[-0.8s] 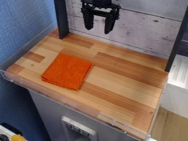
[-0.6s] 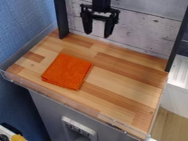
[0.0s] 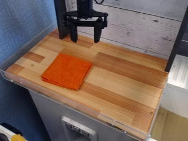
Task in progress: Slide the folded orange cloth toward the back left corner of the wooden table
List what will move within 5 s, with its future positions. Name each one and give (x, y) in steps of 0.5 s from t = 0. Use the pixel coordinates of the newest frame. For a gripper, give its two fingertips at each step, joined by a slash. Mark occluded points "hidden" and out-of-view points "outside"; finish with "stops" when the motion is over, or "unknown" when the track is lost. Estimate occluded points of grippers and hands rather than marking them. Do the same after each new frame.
folded orange cloth: (67, 71) (67, 71) (67, 71) (67, 71) (67, 71) (67, 71) (65, 70) (63, 63) (61, 55) (61, 52) (65, 56)
black robot gripper: (75, 42)/(96, 43) (64, 46)/(85, 44) (60, 52)/(71, 50) (61, 58)/(66, 58) (64, 66)/(68, 65) (68, 71)/(72, 70) (68, 73)/(72, 72) (64, 65)/(68, 65) (62, 57)/(65, 57) (60, 53)/(65, 55) (60, 54)/(69, 58)

